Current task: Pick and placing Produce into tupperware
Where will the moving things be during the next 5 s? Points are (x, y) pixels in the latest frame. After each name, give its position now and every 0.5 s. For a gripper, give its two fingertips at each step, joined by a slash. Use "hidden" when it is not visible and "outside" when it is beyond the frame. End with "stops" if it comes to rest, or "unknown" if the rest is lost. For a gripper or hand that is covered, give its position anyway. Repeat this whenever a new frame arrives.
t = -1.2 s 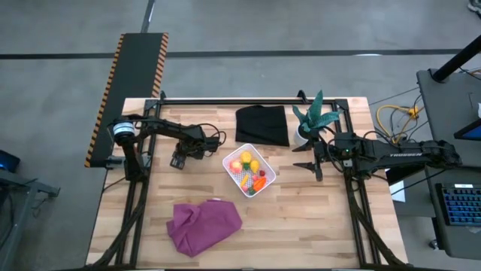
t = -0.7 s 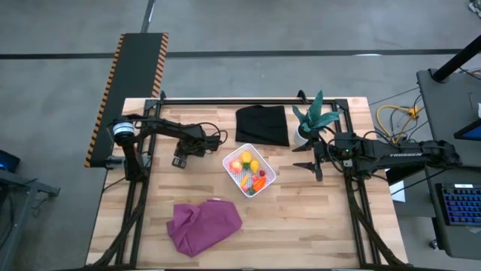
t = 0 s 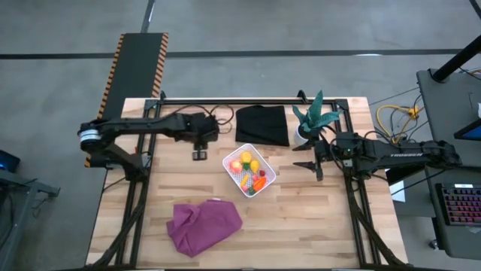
small dark red toy fruit: hidden hidden (244, 157) (244, 165) (243, 172) (243, 179) stops
robot's left gripper: (205, 136)/(205, 142) (240, 138)/(240, 144) (247, 152)/(246, 158) (248, 148)/(247, 162) (249, 128)/(249, 134) (201, 128)/(201, 128) (182, 137)/(182, 137) (183, 148)/(183, 148) (188, 156)/(188, 156) stops
robot's right gripper: (293, 163)/(292, 151) (294, 162)/(293, 149) (294, 162)/(293, 149) (294, 162)/(293, 149) (294, 161)/(293, 149) (294, 161)/(293, 149) (294, 161)/(293, 149) (294, 159)/(294, 146) (295, 158)/(294, 146) (300, 159)/(300, 159) (306, 163)/(306, 163)

